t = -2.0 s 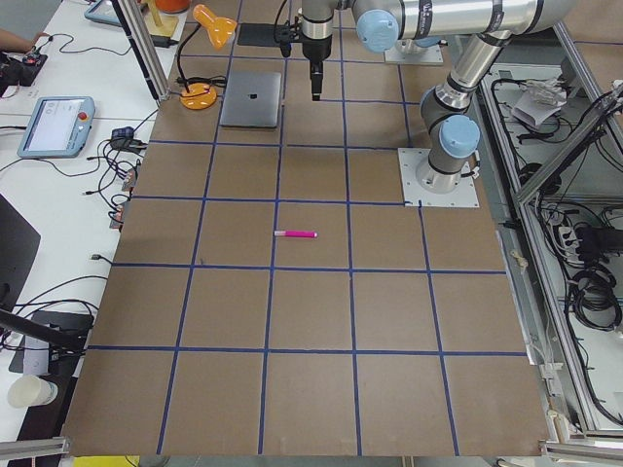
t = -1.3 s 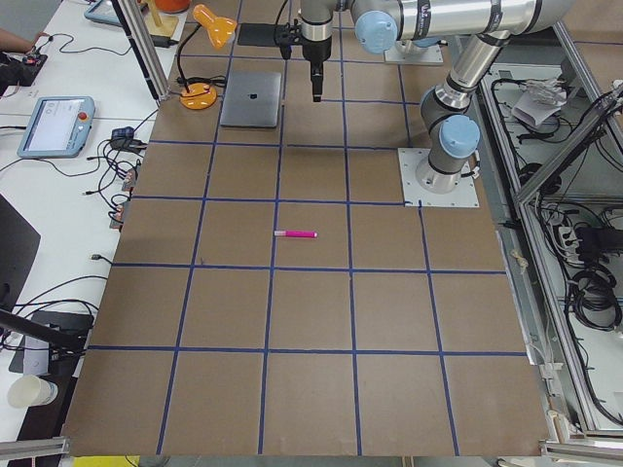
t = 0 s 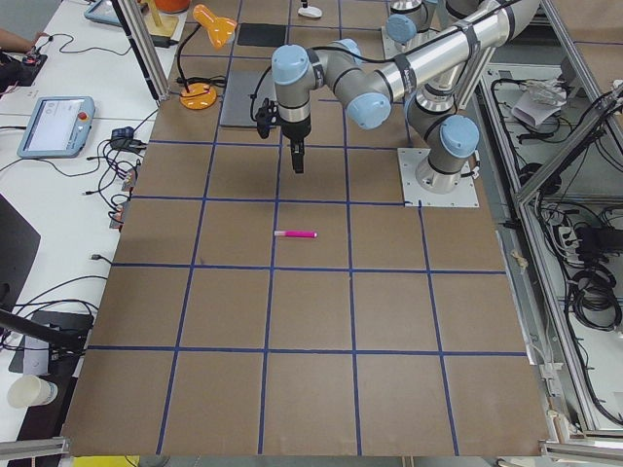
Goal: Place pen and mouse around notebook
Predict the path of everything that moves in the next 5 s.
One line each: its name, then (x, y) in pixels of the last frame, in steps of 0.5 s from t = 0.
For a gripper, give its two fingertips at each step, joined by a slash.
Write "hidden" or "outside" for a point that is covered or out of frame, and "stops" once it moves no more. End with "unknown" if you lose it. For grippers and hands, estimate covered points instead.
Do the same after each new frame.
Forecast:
pink pen: (296, 233) (296, 233) (296, 233) (296, 233) (296, 233) (296, 233) (296, 234) (293, 230) (281, 206) (269, 181) (270, 136)
white computer mouse: (310, 12) (310, 11) (310, 10) (310, 10) (292, 15) (273, 20) (266, 27) (266, 32) (266, 32) (266, 32) hidden
right gripper: (299, 173)/(299, 167) (297, 195)/(297, 188) (296, 216)/(296, 209) (294, 238)/(294, 230) (295, 241)/(295, 233) (296, 243)/(296, 233) (296, 242)/(296, 234) (294, 235)/(294, 229) (285, 208)/(284, 203) (276, 182)/(274, 177) (277, 134)/(274, 131)
left gripper: (305, 8)/(305, 2) (305, 9)/(305, 3) (305, 11)/(305, 4) (306, 12)/(306, 6) (288, 18)/(288, 11) (269, 24)/(269, 16) (260, 31)/(260, 22) (257, 36)/(257, 27) outside outside outside

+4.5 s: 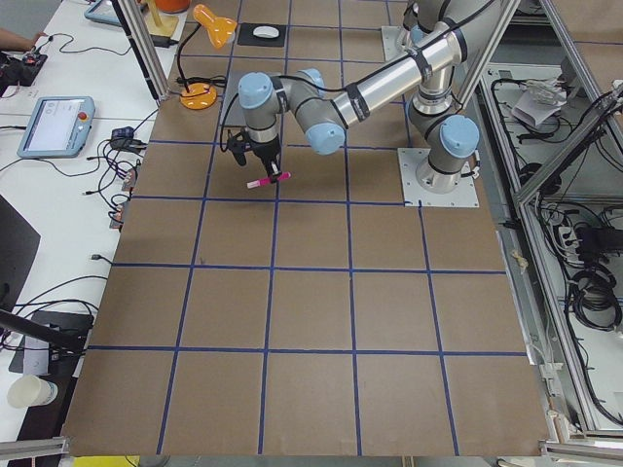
pink pen: (269, 180) (270, 134) (277, 109) (287, 98) (295, 92) (296, 95) (297, 97) stops
right gripper: (275, 181)/(274, 176) (278, 132)/(274, 129) (283, 106)/(279, 103) (292, 96)/(287, 94) (298, 90)/(293, 89) (299, 93)/(294, 92) (301, 94)/(294, 93) (303, 95)/(295, 94) (298, 95)/(292, 93) (293, 94)/(288, 92) (287, 100)/(284, 97)

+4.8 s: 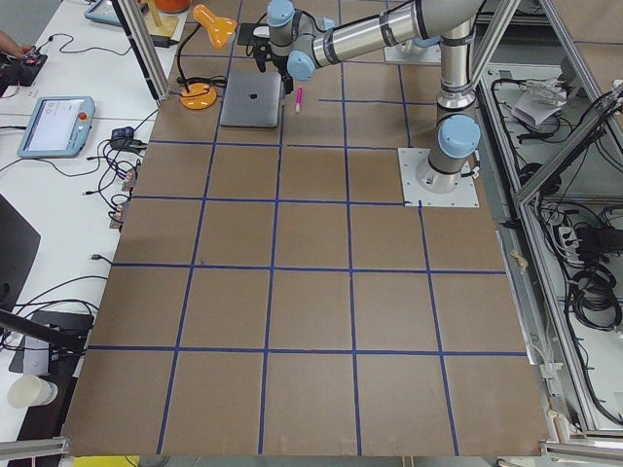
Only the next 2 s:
right gripper: (290, 93)/(286, 91) (282, 111)/(281, 107) (288, 111)/(288, 106) (298, 106)/(298, 101) (308, 100)/(308, 95)

